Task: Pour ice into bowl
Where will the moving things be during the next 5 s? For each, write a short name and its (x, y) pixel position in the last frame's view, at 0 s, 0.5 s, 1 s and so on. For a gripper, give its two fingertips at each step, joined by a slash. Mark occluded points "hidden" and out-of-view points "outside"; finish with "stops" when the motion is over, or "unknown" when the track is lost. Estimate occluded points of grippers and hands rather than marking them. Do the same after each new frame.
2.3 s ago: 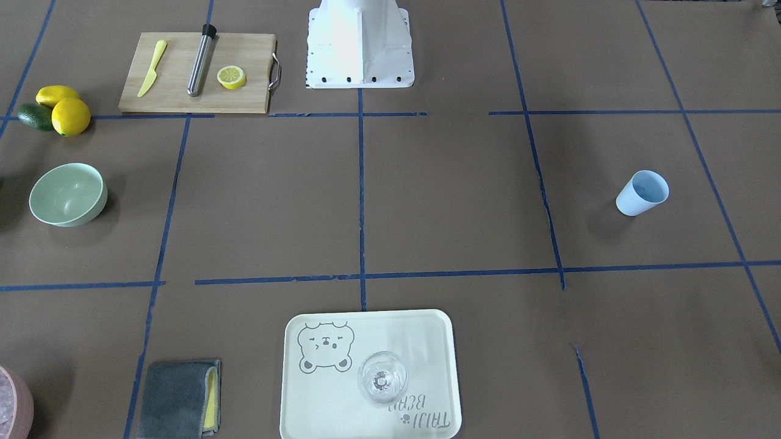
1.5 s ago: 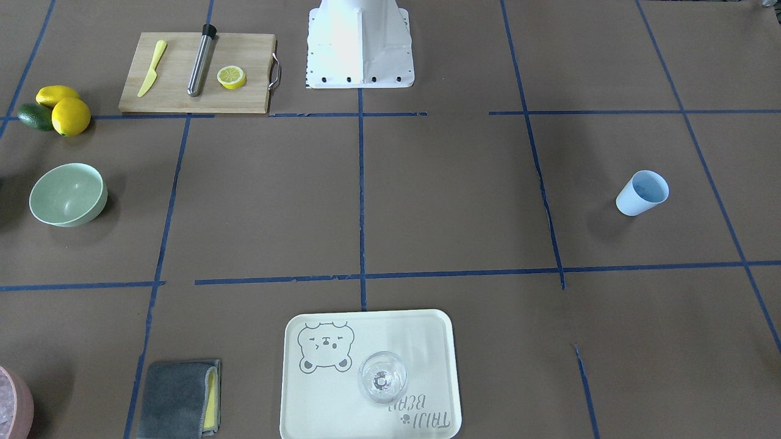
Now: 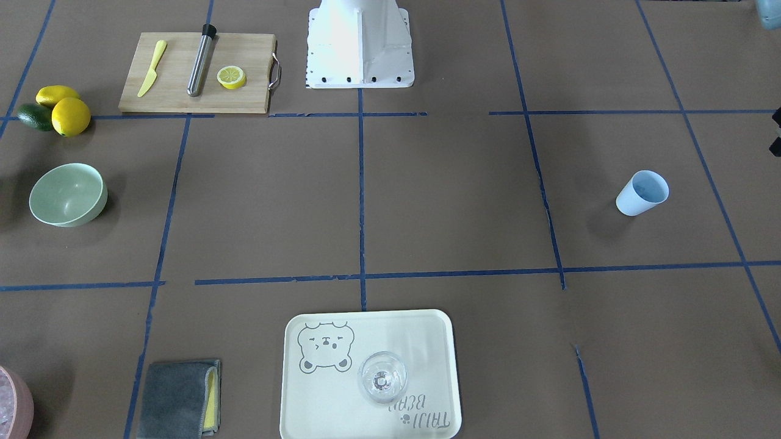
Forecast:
green bowl: (68, 195) (68, 195) (68, 195) (68, 195) (75, 192) (124, 184) (194, 175) (256, 168) (304, 165) (353, 162) (385, 172)
robot's left gripper: outside/(777, 153) (764, 136)/(711, 131) (745, 129)/(695, 126) (744, 130)/(695, 127) (742, 131)/(693, 128) (714, 131)/(667, 129) (662, 138)/(622, 140) (658, 150)/(622, 155) (650, 166)/(614, 170) (644, 177)/(608, 182) (655, 182)/(619, 188)
robot's right gripper: outside (27, 215)/outside (53, 197)/(17, 201) (61, 196)/(29, 199) (55, 199)/(52, 199) (78, 187)/(77, 187) (151, 182)/(150, 183) (242, 174)/(240, 175) (304, 165)/(302, 165) (344, 175)/(342, 175) (377, 186)/(375, 186)

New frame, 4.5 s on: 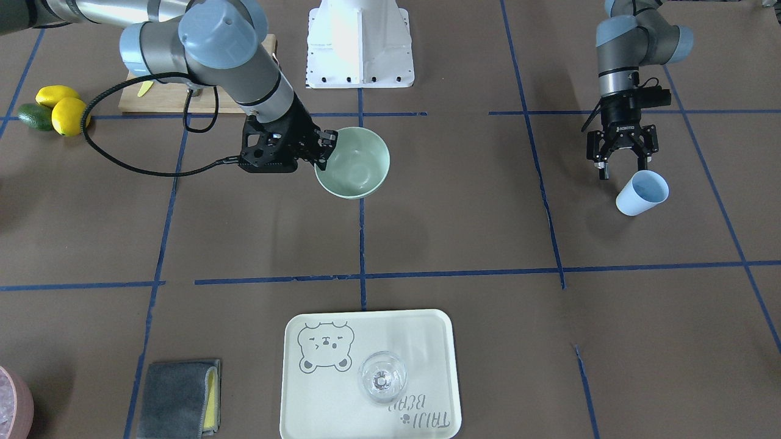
green bowl: (353, 162) (385, 172) (418, 181) (439, 185) (455, 187) (464, 188) stops
light blue cup: (642, 193) (645, 194) (647, 196) (652, 194) (657, 191) (658, 189) (624, 186) (590, 183) (563, 177) (547, 167) (538, 161)
pile of ice cubes: hidden hidden hidden hidden hidden hidden hidden hidden (562, 182) (543, 171) hidden
robot's left gripper: (644, 177)/(608, 182) (655, 182)/(619, 188) (658, 200)/(623, 208) (662, 210)/(635, 216) (671, 205)/(639, 208) (672, 205)/(638, 207) (649, 209)/(613, 210) (600, 206)/(564, 204) (581, 180)/(544, 185) (566, 174)/(534, 186) (560, 170)/(536, 184)
robot's right gripper: (344, 175)/(342, 175) (377, 186)/(375, 186) (391, 186)/(389, 186) (407, 190)/(405, 190) (426, 190)/(424, 190) (447, 189)/(428, 189) (442, 187)/(400, 188) (373, 186)/(332, 188) (355, 183)/(314, 186) stops

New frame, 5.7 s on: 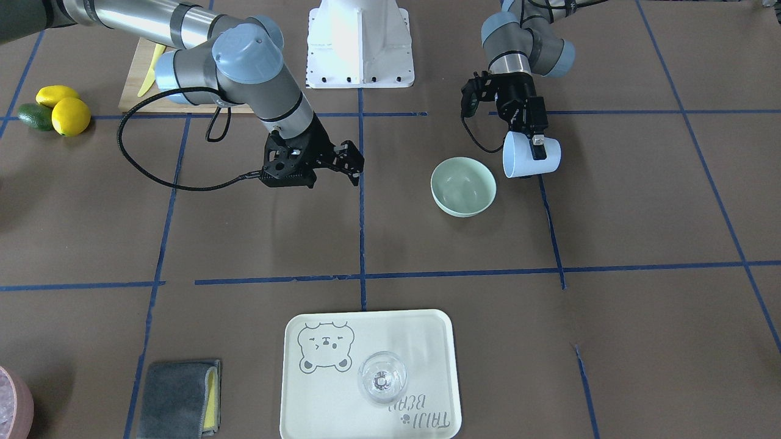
light blue cup: (531, 155) (534, 151) (535, 148) (533, 146) (521, 143) (509, 140) (534, 138) (570, 136) (606, 134) (633, 145) (660, 157)
pile of ice cubes: hidden (493, 167) (480, 178) (458, 195) stops
robot's left gripper: (541, 157)/(530, 174) (540, 151)/(539, 169) (539, 149)/(539, 167) (538, 148)/(538, 165) (535, 144)/(531, 162) (517, 147)/(510, 160) (525, 148)/(505, 155) (566, 140)/(532, 141) (615, 150)/(579, 149) (661, 161)/(625, 163) (676, 172)/(643, 175)
robot's right gripper: (356, 182)/(315, 185) (358, 181)/(317, 183) (359, 180)/(318, 183) (360, 180)/(319, 183) (361, 180)/(320, 182) (362, 179)/(321, 182) (364, 178)/(322, 181) (371, 175)/(329, 179) (392, 172)/(351, 174) (435, 183)/(393, 183) (452, 188)/(412, 187)

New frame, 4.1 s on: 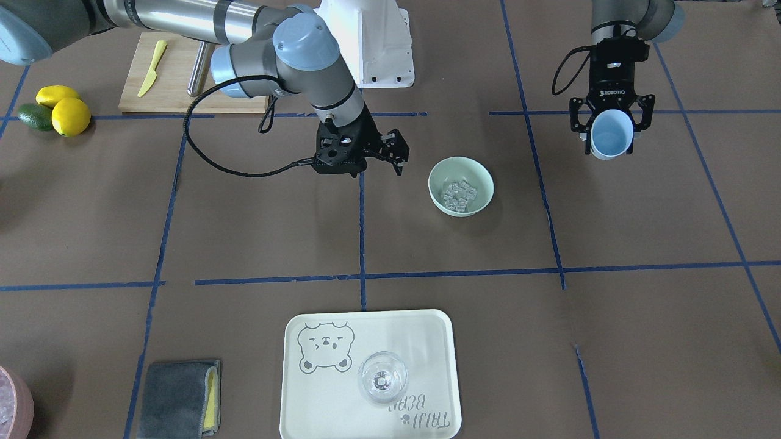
green bowl: (461, 187) (461, 187) (461, 187) (467, 184) (472, 182) (473, 179) (407, 178) (342, 176) (301, 176) (270, 176) (243, 175)
light blue cup: (610, 134) (637, 146) (663, 158) (661, 168) (658, 178) (655, 188) (657, 188) (659, 189) (657, 191) stops
pile of ice cubes: (458, 195) (458, 195) (458, 195) (461, 192) (465, 188) (465, 185) (402, 184) (340, 183) (302, 182) (272, 182) (246, 181)
robot's left gripper: (624, 152)/(587, 152) (663, 162)/(628, 164) (677, 173)/(644, 176) (675, 179)/(645, 182) (669, 190)/(640, 193) (669, 200)/(643, 205) (676, 201)/(649, 206) (673, 201)/(646, 206) (675, 201)/(647, 207) (679, 197)/(642, 205) (678, 196)/(640, 203)
robot's right gripper: (398, 173)/(357, 175) (439, 184)/(398, 184) (451, 188)/(413, 187) (444, 188)/(432, 188) (450, 184)/(448, 184) (436, 181)/(434, 181) (357, 182)/(355, 182) (301, 179)/(299, 180) (277, 177)/(276, 177) (242, 178)/(240, 178) (210, 181)/(208, 181)

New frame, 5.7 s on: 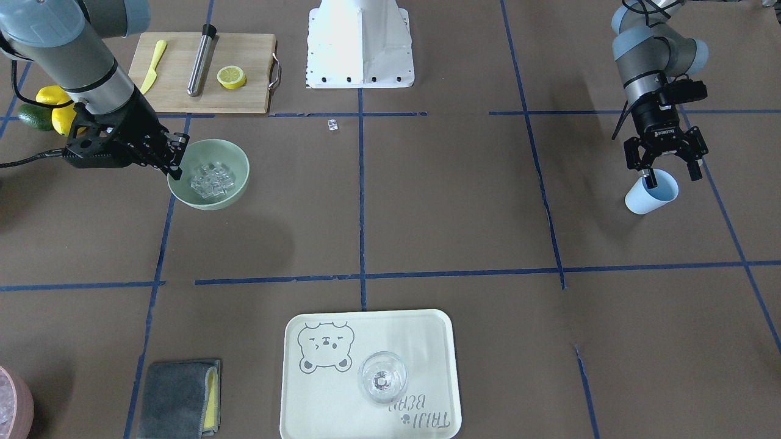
green bowl: (209, 174) (166, 186) (124, 197) (95, 199) (74, 196) (60, 194) stops
pile of ice cubes: (212, 180) (172, 191) (132, 203) (106, 204) (85, 201) (72, 199) stops
robot's left gripper: (695, 179)/(654, 187) (704, 176)/(658, 184) (734, 190)/(679, 199) (736, 208)/(678, 213) (766, 235)/(702, 235) outside/(733, 234) outside/(778, 204) outside outside stops
robot's right gripper: (180, 176)/(178, 176) (140, 180)/(138, 180) (91, 200)/(89, 200) (43, 191)/(41, 191) (37, 190)/(11, 191) outside outside outside outside outside outside

